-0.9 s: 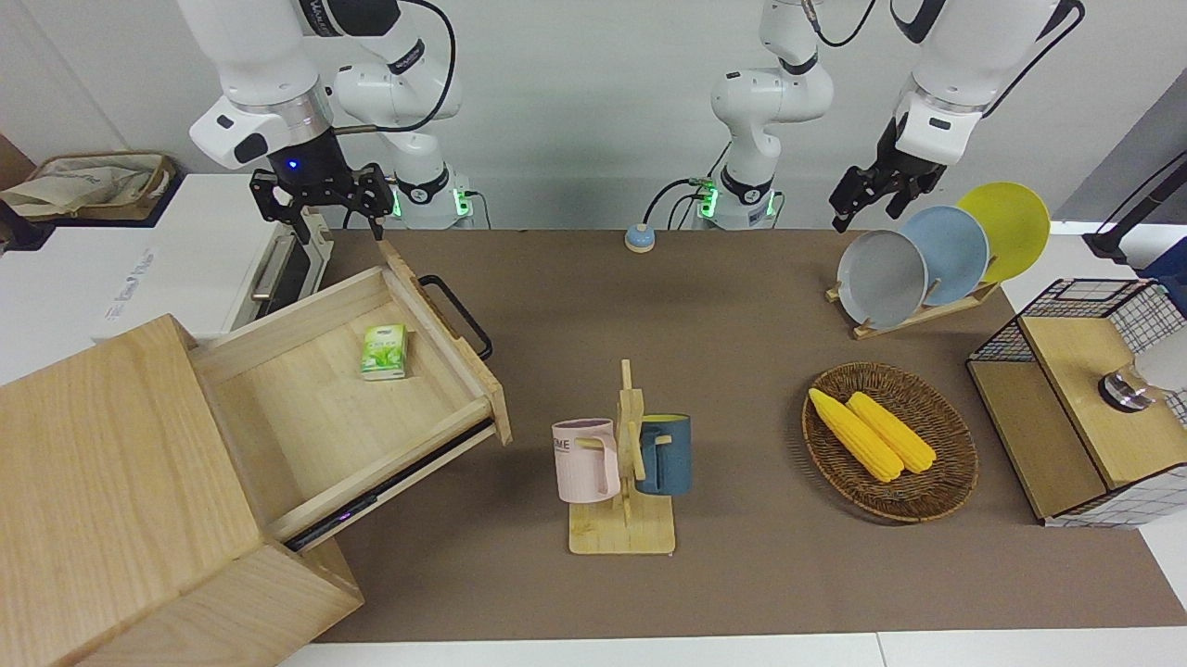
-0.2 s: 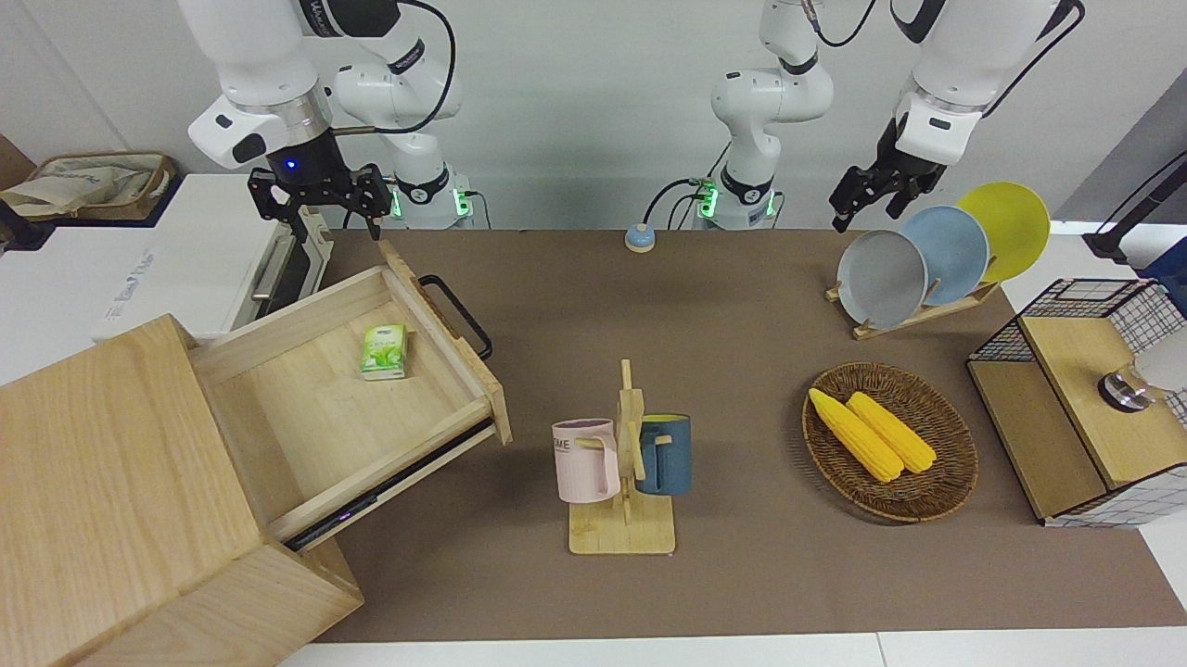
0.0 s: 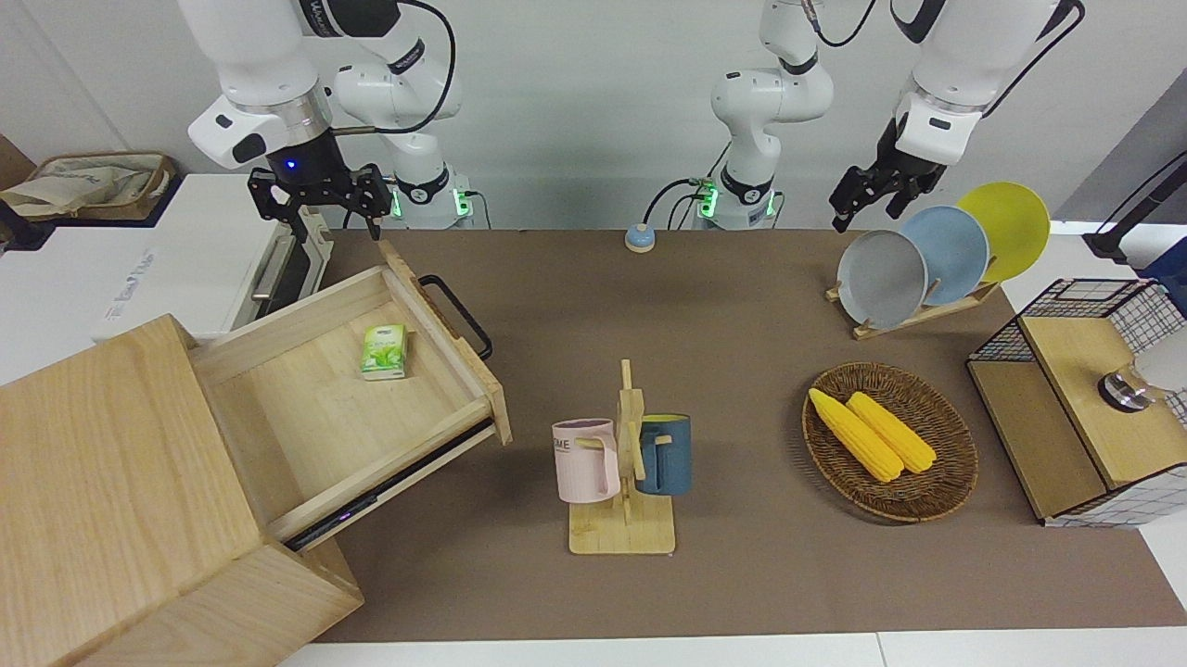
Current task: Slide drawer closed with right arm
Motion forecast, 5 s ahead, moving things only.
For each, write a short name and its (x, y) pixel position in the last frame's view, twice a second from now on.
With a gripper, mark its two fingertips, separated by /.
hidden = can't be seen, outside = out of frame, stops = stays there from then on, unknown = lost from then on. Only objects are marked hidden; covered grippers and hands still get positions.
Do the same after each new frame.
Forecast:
wooden drawer with black handle: (341, 396) (341, 396) (341, 396) (341, 396) (341, 396) (341, 396) (341, 396) (332, 401) (301, 417) (264, 436) (218, 460)
small green packet: (384, 352) (384, 352) (384, 352) (384, 352) (384, 352) (384, 352) (384, 352) (374, 357) (344, 371) (307, 390) (276, 406)
robot's right gripper: (314, 240)/(373, 240) (367, 229)/(379, 231) (422, 207)/(428, 209) (470, 220)/(474, 222) (488, 262)/(489, 263) (481, 292)/(482, 293) (479, 324)/(479, 324) (469, 333)/(470, 334) (441, 356)/(442, 356) (394, 374)/(394, 375) (352, 396)/(352, 397)

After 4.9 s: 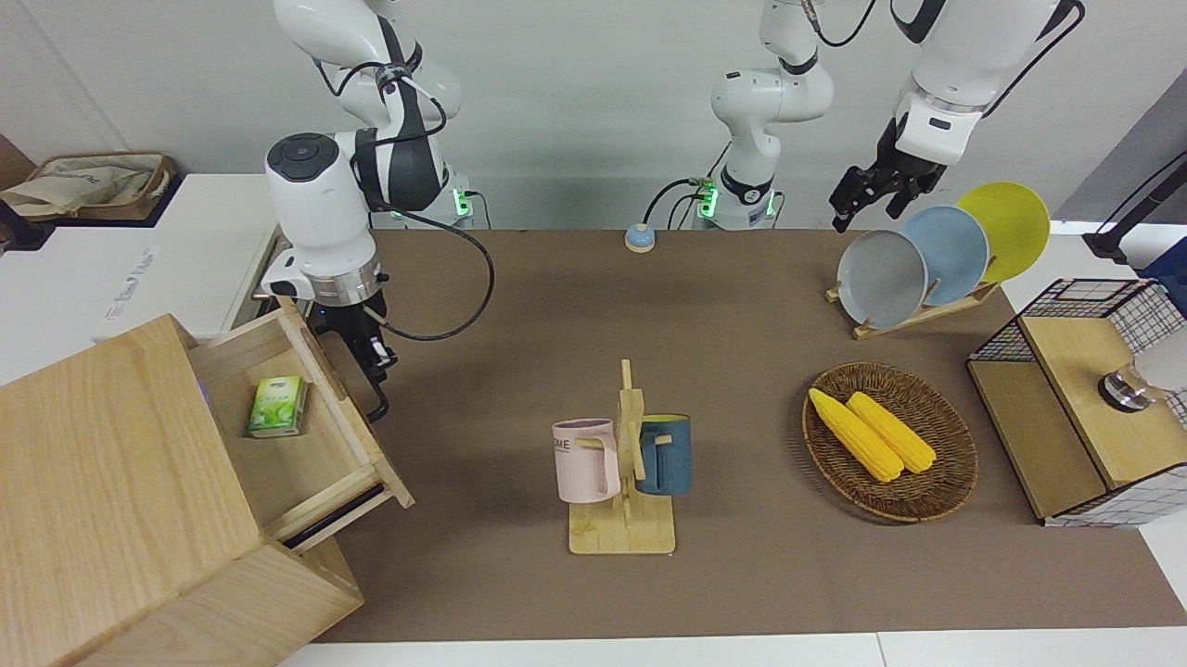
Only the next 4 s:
wooden drawer with black handle: (234, 452) (176, 483) (159, 493) (145, 500) stops
robot's right gripper: (363, 390)/(364, 391) (319, 410)/(319, 410) (289, 419)/(289, 420) (291, 424)/(291, 424) (298, 402)/(300, 404) (337, 337)/(353, 344) (326, 280)/(389, 289) (337, 240)/(401, 239) (339, 240)/(403, 237)

